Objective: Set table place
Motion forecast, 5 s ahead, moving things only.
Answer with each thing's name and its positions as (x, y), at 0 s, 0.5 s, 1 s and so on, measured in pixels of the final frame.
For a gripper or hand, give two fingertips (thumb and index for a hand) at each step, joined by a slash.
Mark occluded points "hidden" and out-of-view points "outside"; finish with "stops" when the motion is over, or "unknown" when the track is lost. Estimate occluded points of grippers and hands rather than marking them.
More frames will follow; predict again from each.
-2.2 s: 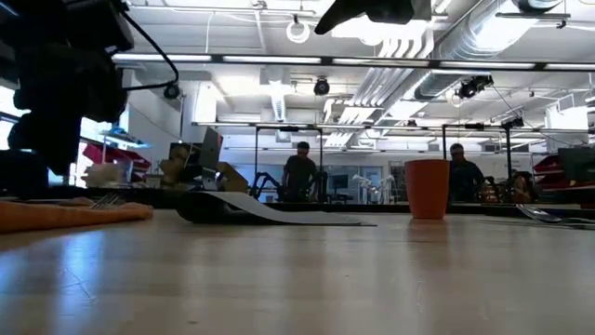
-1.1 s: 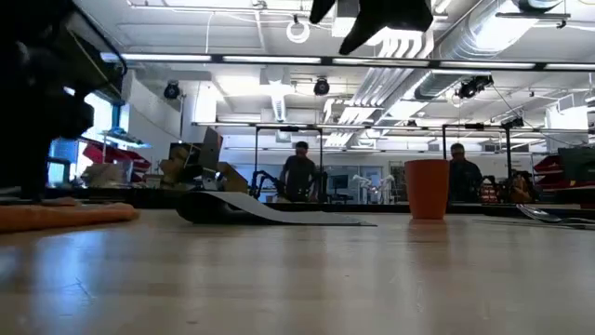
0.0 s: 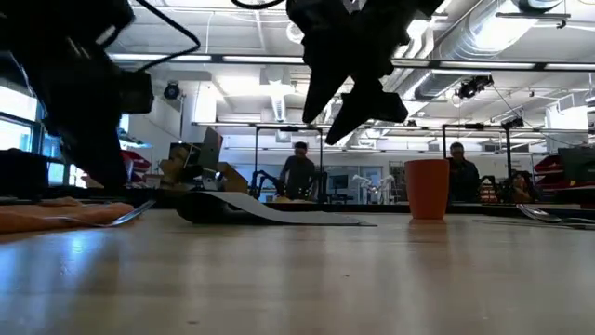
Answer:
metal fork: (93, 219) (76, 199) (52, 171) (29, 142) (20, 124) (41, 157) (48, 120) (43, 170) (45, 194) (48, 204) (48, 204)
left gripper: (112, 193)/(123, 190) (108, 188)/(119, 187) (87, 161)/(96, 160) (65, 133)/(72, 133) (50, 115)/(57, 115) (83, 133)/(90, 133) (74, 108)/(82, 108) (72, 157)/(82, 157) (81, 168)/(95, 173) (111, 169)/(129, 175) (199, 204)/(222, 195)
right gripper: (306, 123)/(328, 144) (309, 117)/(334, 141) (313, 112)/(337, 138) (316, 109)/(340, 136) (314, 111)/(339, 136) (311, 111)/(337, 137) (311, 111)/(337, 137) (311, 110)/(337, 136) (322, 104)/(345, 130) (339, 90)/(361, 116) (363, 54)/(383, 80)
human hand: outside outside outside (557, 178)/(561, 186) (573, 178)/(575, 186) outside outside outside outside (577, 176)/(583, 187) outside

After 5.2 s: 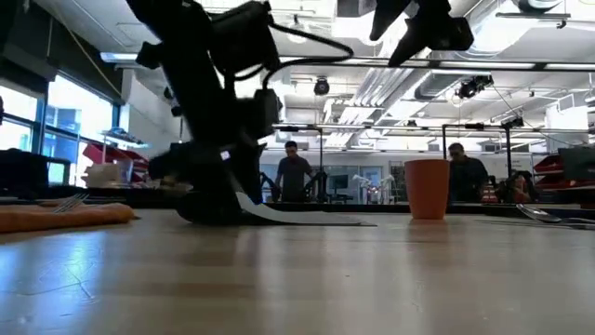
grey woven placemat: (256, 211) (247, 198) (238, 147) (227, 137) (240, 148) (325, 222) (323, 224) (322, 227) (321, 228) (318, 229) (300, 235)
left gripper: (232, 218)/(258, 203) (232, 198)/(251, 190) (215, 84)/(221, 80) (196, 64)/(201, 59) (189, 58)/(193, 52) (183, 62)/(190, 51) (179, 108)/(190, 99) (175, 154)/(190, 148) (126, 187)/(141, 185) (27, 199)/(39, 199) (39, 206)/(52, 206)
right gripper: (373, 40)/(391, 66) (371, 43)/(391, 67) (325, 100)/(347, 118) (245, 171)/(261, 181) (300, 227)/(308, 229) (476, 238)/(484, 238) (472, 229)/(480, 229) (468, 220)/(477, 220) (407, 217)/(415, 218) (287, 225)/(295, 226) (304, 233)/(313, 234)

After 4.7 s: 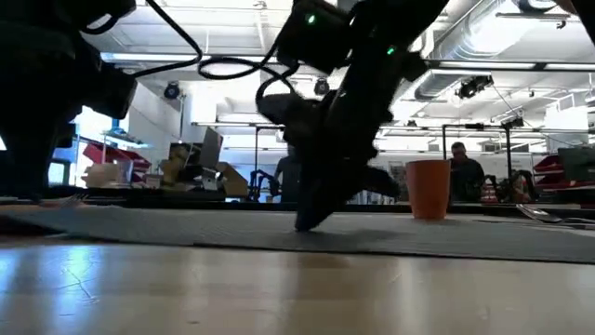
orange cloth napkin: (56, 216) (56, 216) (48, 215) (37, 213) stops
metal fork: (48, 204) (48, 204) (36, 204) (18, 204) stops
grey woven placemat: (311, 231) (291, 239) (288, 241) (301, 237) (297, 242) (297, 242) (293, 238) stops
left gripper: (28, 202)/(40, 202) (46, 209)/(60, 209) (49, 212)/(63, 212) (52, 198)/(64, 197) (111, 171)/(120, 168) (125, 226)/(134, 224) (110, 228)/(122, 227) (125, 211)/(135, 209) stops
right gripper: (297, 230)/(306, 231) (308, 236)/(318, 237) (300, 235)/(311, 237) (271, 223)/(279, 227) (277, 207)/(286, 208) (437, 236)/(448, 236) (403, 204)/(413, 206) (547, 141)/(556, 141) (576, 158)/(580, 172) outside outside

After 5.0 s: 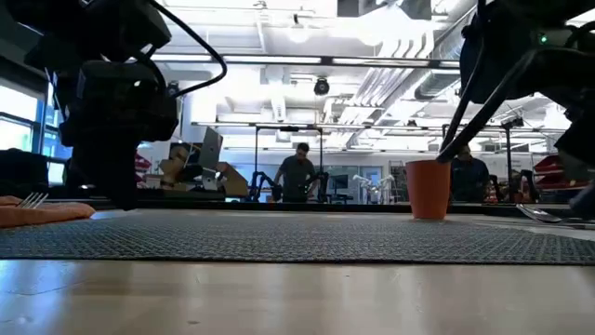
orange patterned plate: hidden (576, 87) (342, 81) (260, 151) (271, 191) (284, 207) (290, 215) (283, 217) (272, 217) (266, 218) (267, 218)
left gripper: (125, 211)/(135, 209) (123, 210)/(132, 208) (113, 212)/(123, 210) (78, 219)/(90, 218) (70, 220)/(82, 219) (69, 221)/(81, 220) (75, 219)/(86, 218) (63, 223)/(76, 222) (47, 228)/(62, 228) (30, 218)/(47, 217) (17, 199)/(33, 197)
right gripper: outside (588, 93)/(591, 119) (422, 69)/(419, 92) (362, 128)/(349, 153) (359, 165)/(353, 185) (358, 186)/(365, 206) (384, 170)/(408, 198) (423, 188)/(447, 209) (463, 217)/(484, 225) (482, 231)/(499, 234) (471, 227)/(484, 232)

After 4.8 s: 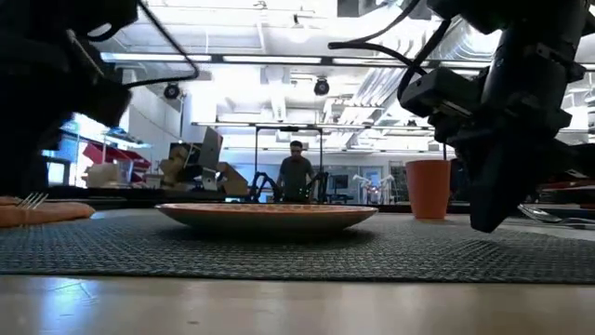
orange cloth napkin: (37, 213) (42, 213) (43, 214) (44, 214) (45, 215) (47, 215) (51, 215) (49, 214) stops
metal fork: (22, 203) (28, 203) (34, 203) (39, 203) (44, 203) (46, 203) (54, 203) (48, 202) (35, 202) stops
orange patterned plate: (267, 218) (267, 218) (275, 218) (283, 218) (290, 218) (290, 218) (290, 218) (276, 217) (257, 216) stops
left gripper: (20, 197)/(37, 195) (11, 201)/(26, 199) (36, 204)/(52, 202) (62, 206)/(78, 206) (84, 208)/(100, 208) (92, 212)/(103, 212) (121, 202)/(128, 202) (137, 192)/(144, 191) (137, 188)/(145, 186) (153, 176)/(161, 174) (166, 167)/(174, 164)
right gripper: (474, 228)/(487, 233) (466, 225)/(479, 230) (469, 217)/(482, 221) (472, 209)/(485, 212) (474, 202)/(487, 205) (474, 202)/(487, 205) (521, 209)/(533, 211) (536, 209)/(550, 210) (520, 204)/(536, 205) (547, 215)/(560, 218) (567, 225)/(577, 229)

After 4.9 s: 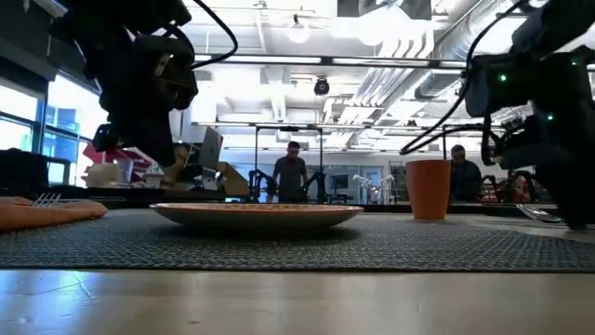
knife with orange handle: (549, 224) (552, 225) (498, 208) (429, 218) (404, 233) stops
metal spoon: (556, 217) (556, 217) (556, 217) (556, 217) (556, 217) (556, 217) (556, 217) (556, 217) (555, 217) (553, 211) (551, 177)
right gripper: (568, 224)/(579, 229) (561, 229)/(570, 231) (470, 195)/(478, 197) (408, 206)/(418, 208) (381, 222)/(393, 226) (412, 216)/(426, 221) (488, 197)/(502, 202) (549, 188)/(566, 191) (553, 212)/(575, 212) (563, 215)/(571, 217) (553, 177)/(562, 178)

